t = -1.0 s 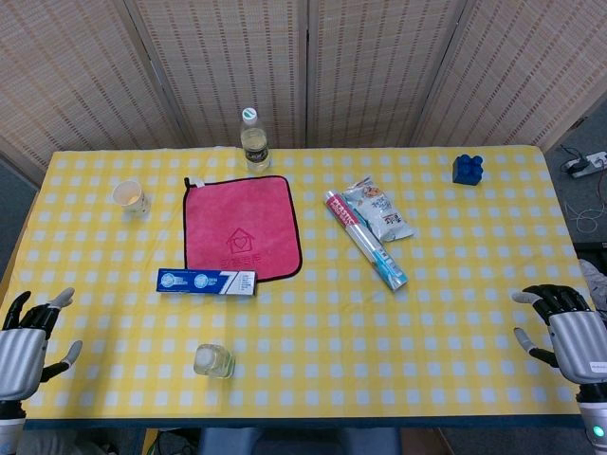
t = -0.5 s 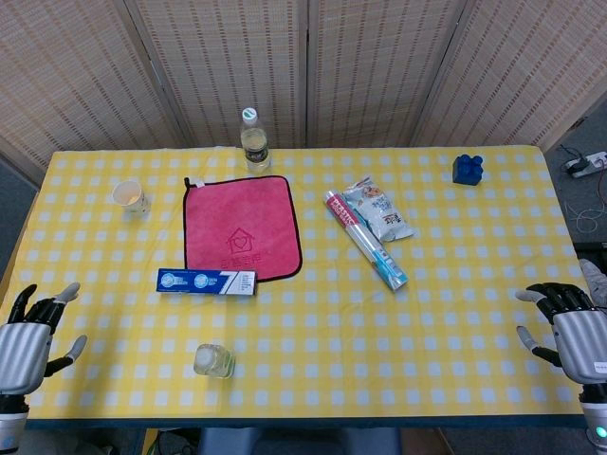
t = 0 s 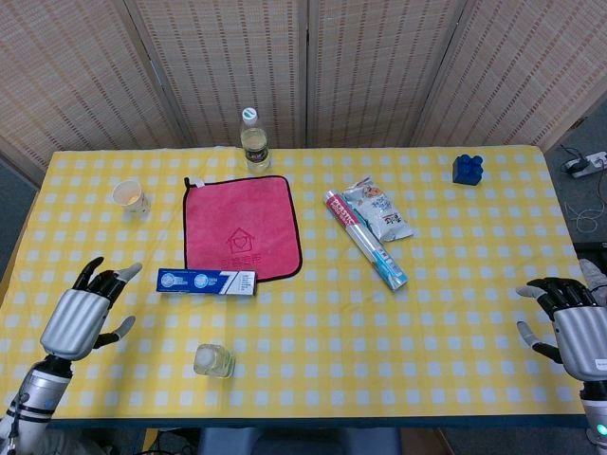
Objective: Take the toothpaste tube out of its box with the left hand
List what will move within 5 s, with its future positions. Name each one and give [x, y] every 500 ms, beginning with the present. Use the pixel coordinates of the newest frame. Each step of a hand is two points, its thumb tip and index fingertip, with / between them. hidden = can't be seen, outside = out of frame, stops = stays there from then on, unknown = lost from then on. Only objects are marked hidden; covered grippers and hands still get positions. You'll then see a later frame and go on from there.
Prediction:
blue and white toothpaste box: [206, 282] [206, 282] [206, 282] [204, 280] [192, 272] [159, 258] [146, 262] [148, 266] [146, 264] [144, 260] [120, 241]
white toothpaste tube: hidden hidden hidden hidden hidden hidden hidden hidden hidden [165, 264] [172, 253]
left hand: [133, 318]/[140, 265] [178, 300]/[198, 251] [201, 301]/[224, 259] [198, 295]/[211, 258] [189, 287]/[201, 256] [162, 274]/[179, 249] [143, 277]/[170, 248] [139, 282]/[174, 245] [135, 281]/[172, 241] [130, 272]/[164, 234] [116, 256]/[138, 213]
right hand: [520, 323]/[517, 290] [524, 321]/[521, 288] [529, 320]/[527, 287] [534, 322]/[533, 289] [537, 323]/[536, 290] stops

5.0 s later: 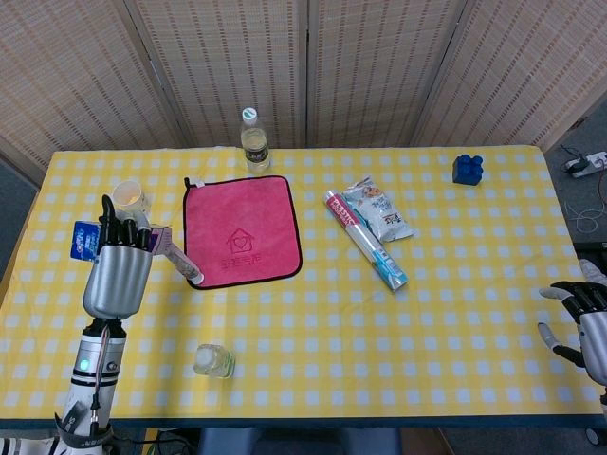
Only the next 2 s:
blue and white toothpaste box: [120, 241] [137, 232] [209, 272] [224, 305] [209, 322]
left hand: [116, 256]/[138, 213] [131, 248]/[154, 209] [202, 285]/[224, 254] [218, 311]/[243, 276] [196, 311]/[218, 264]

